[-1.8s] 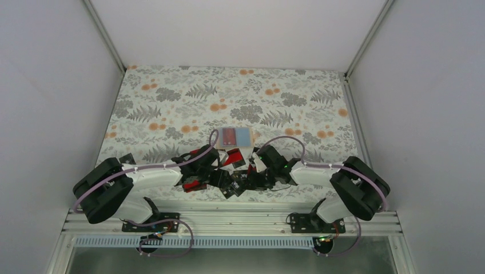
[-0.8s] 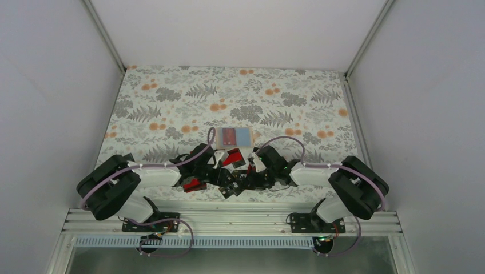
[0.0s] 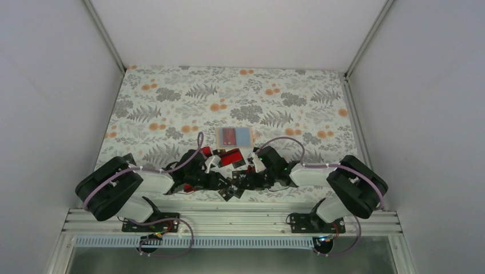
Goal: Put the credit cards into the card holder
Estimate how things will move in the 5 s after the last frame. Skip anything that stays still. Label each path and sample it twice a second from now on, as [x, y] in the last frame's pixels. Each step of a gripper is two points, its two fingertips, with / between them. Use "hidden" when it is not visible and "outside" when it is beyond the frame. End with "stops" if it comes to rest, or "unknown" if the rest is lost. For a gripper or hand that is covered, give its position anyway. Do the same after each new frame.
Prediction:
black credit card: [239, 188] [239, 188] [240, 181] [241, 174] [242, 167] [240, 169] [240, 159] [241, 132] [239, 130] stops
robot's left gripper: [224, 185]/[230, 184] [225, 186]/[227, 185] [229, 181]/[230, 181] [234, 160]/[234, 160] [236, 160]/[236, 160] [236, 162]/[236, 162] [225, 134]/[233, 140] [225, 129]/[229, 132] [228, 126]/[229, 129] [231, 128]/[231, 129] [233, 125]/[233, 125]
robot's right gripper: [241, 187]/[244, 187] [241, 187]/[244, 187] [241, 184]/[249, 184] [239, 159]/[253, 154] [241, 165]/[246, 160] [242, 168]/[243, 168] [244, 157]/[244, 157] [244, 129]/[244, 129] [243, 128]/[243, 128] [242, 128]/[242, 128] [242, 123]/[244, 122]

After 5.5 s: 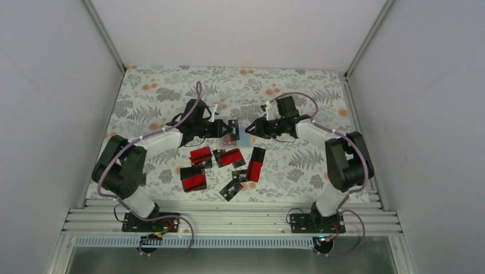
robot's left gripper: [230, 129]/[230, 129] [230, 130]/[230, 130] [229, 131]/[229, 131] [229, 132]/[230, 132] [231, 134]/[232, 134] [230, 136]/[230, 136] [230, 137]/[231, 137] [232, 136]/[233, 136] [234, 136]/[234, 136] [236, 136]/[237, 136] [239, 137]/[239, 137]

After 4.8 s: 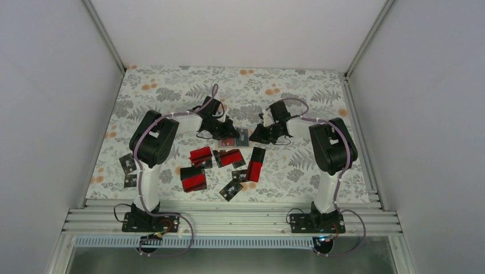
robot's left gripper: [239, 137]/[239, 136] [236, 137]/[241, 135] [229, 135]/[242, 132] [217, 123]/[234, 123] [204, 131]/[222, 134] [192, 143]/[211, 145] [188, 136]/[208, 136] [199, 135]/[214, 134] [205, 135]/[218, 134] [212, 134]/[223, 134] [214, 134]/[224, 133]
robot's right gripper: [250, 139]/[252, 140] [249, 140]/[251, 141] [249, 141]/[251, 142] [249, 139]/[251, 139] [253, 130]/[258, 131] [257, 139]/[269, 141] [254, 131]/[267, 133] [250, 133]/[262, 135] [253, 135]/[256, 135] [252, 138]/[254, 138] [251, 138]/[252, 139]

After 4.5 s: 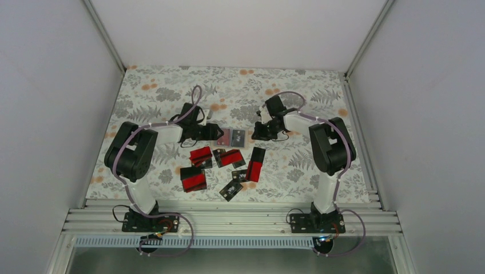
robot's left gripper: [212, 134]/[223, 134] [214, 134]/[225, 133] [216, 130]/[227, 129] [220, 128]/[230, 127] [225, 126]/[235, 126] [227, 127]/[238, 127] [228, 129]/[238, 129] [227, 129]/[237, 129] [224, 133]/[233, 133] [232, 136]/[241, 136] [235, 138]/[236, 138]

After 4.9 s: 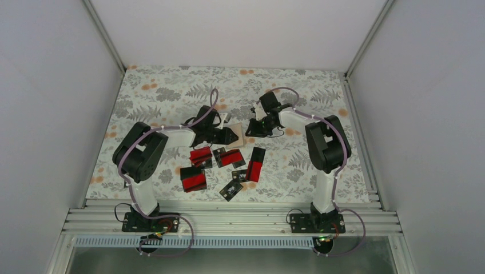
robot's left gripper: [235, 138]/[238, 138] [234, 138]/[234, 138] [228, 138]/[235, 138] [207, 129]/[226, 131] [204, 131]/[220, 132] [214, 143]/[225, 143] [222, 143]/[232, 144] [224, 140]/[232, 141] stops
robot's right gripper: [246, 135]/[250, 135] [243, 128]/[249, 128] [236, 136]/[238, 136] [238, 136]/[240, 136] [248, 124]/[253, 124] [262, 125]/[268, 126] [260, 131]/[265, 131] [250, 135]/[255, 136] [248, 134]/[252, 134] [249, 135]/[250, 135] [244, 134]/[244, 134]

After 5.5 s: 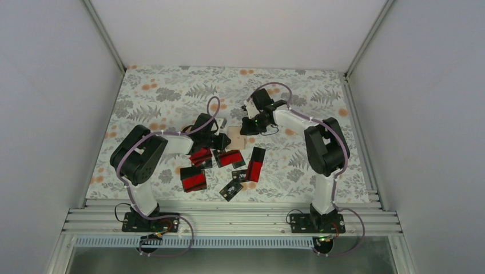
robot's right gripper: [241, 133]/[242, 133] [239, 136]/[240, 136] [238, 137]/[239, 137] [238, 138]/[239, 138] [238, 138]/[238, 138] [238, 139]/[238, 139] [238, 141]/[239, 141] [238, 144]/[238, 144] [229, 143]/[236, 143] [234, 136]/[239, 136] [242, 138]/[245, 137]

